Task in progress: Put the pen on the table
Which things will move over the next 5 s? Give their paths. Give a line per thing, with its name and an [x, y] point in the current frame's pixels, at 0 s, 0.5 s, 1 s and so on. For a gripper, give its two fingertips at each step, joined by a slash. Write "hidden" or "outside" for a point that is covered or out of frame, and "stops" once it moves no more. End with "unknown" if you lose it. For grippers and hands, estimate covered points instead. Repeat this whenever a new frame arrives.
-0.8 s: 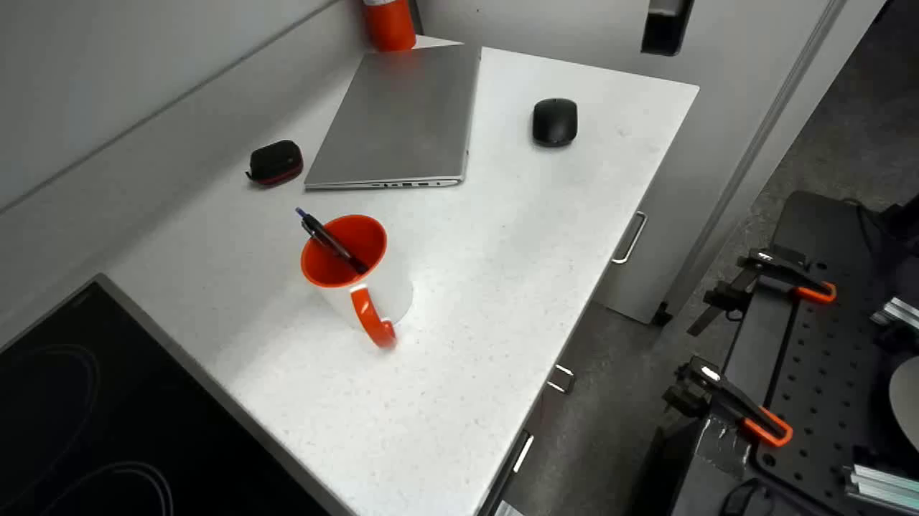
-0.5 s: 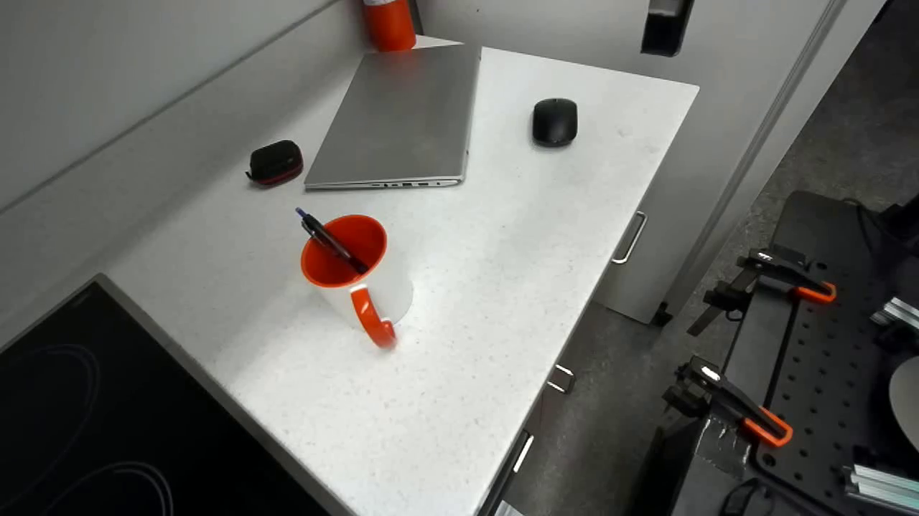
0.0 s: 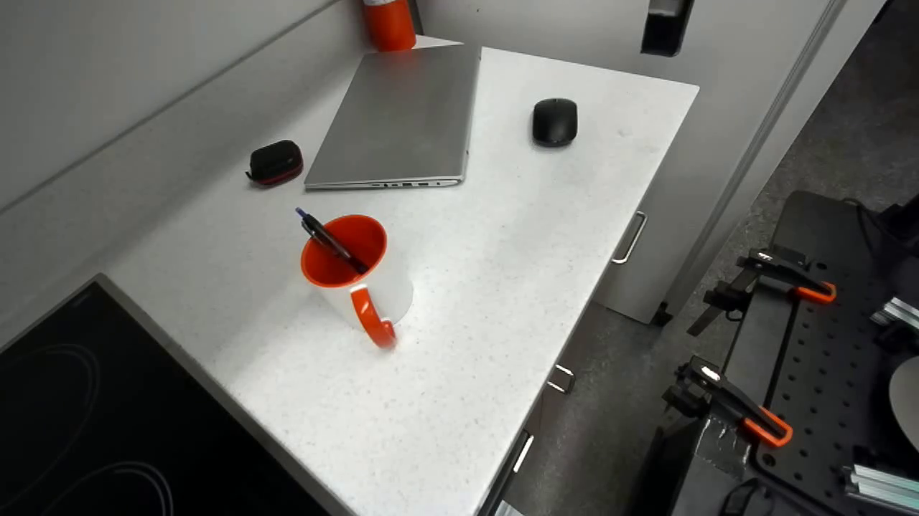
black pen: [345, 254] [345, 254] [345, 254] [345, 254] [345, 254] [345, 254] [345, 254] [346, 255] [347, 244] [349, 200] [351, 156]
black robot gripper: [661, 52]/[712, 0] [578, 41]/[638, 0] [424, 102]/[492, 49] [426, 98]/[495, 46] [376, 145]/[448, 83] [295, 236]/[363, 162] [298, 232]/[344, 182] [301, 228]/[324, 202] [301, 211]/[308, 202] [294, 158]/[302, 150] [287, 106]/[295, 97]

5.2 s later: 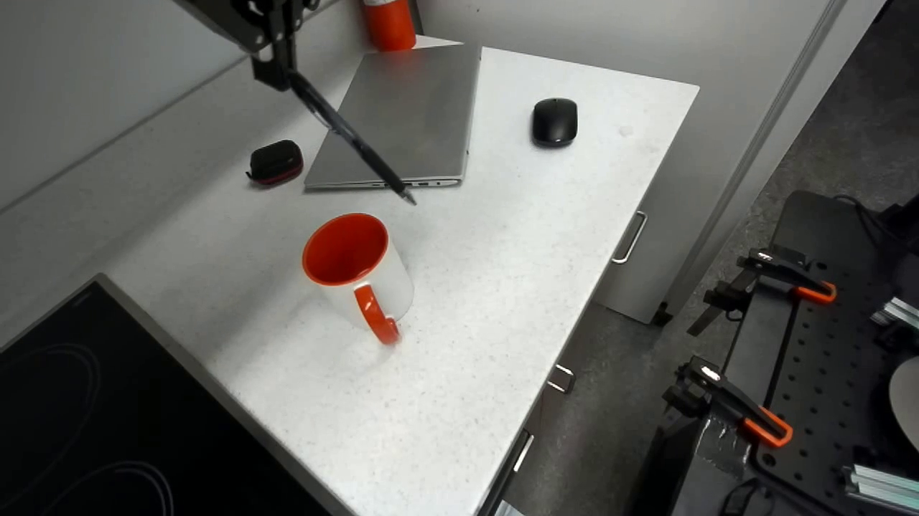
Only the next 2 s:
black pen: [352, 139] [455, 183] [491, 220] [492, 241] [491, 248]
black robot gripper: [284, 85]/[293, 76] [398, 145]/[406, 136] [437, 191]/[444, 182] [424, 208]/[449, 183] [411, 209]/[454, 168]

